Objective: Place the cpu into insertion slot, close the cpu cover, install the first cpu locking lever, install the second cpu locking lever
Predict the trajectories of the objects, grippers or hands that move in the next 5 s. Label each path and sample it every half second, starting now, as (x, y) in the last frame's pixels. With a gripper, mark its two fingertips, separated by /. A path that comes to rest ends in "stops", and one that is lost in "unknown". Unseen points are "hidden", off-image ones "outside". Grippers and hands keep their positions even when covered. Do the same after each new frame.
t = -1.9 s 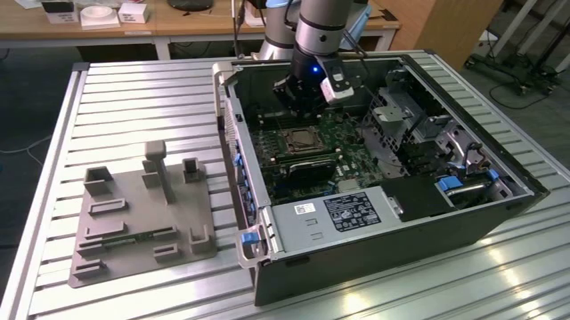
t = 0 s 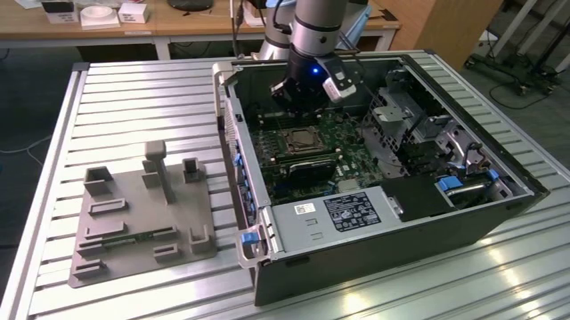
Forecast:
gripper: (295, 126)/(295, 126) (291, 127)/(291, 127) (285, 128)/(285, 128) (280, 128)/(280, 128) (276, 128)/(276, 128) (275, 127)/(275, 127) (274, 126)/(274, 126) stops

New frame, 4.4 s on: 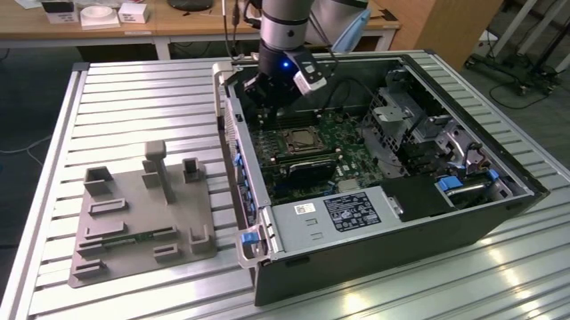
metal cpu locking lever: (273, 123) (273, 123) (273, 123) (274, 123) (274, 122) (276, 121) (280, 119) (284, 119) (288, 119) (292, 120) (296, 120)
gripper: (273, 121)/(273, 122) (274, 121)/(274, 121) (273, 121)/(273, 121) (273, 121)/(273, 121) (272, 120)/(272, 120) (274, 120)/(274, 120) (278, 120)/(278, 120) (282, 119)/(282, 119) (285, 119)/(285, 119) (287, 119)/(287, 119) (290, 119)/(289, 119)

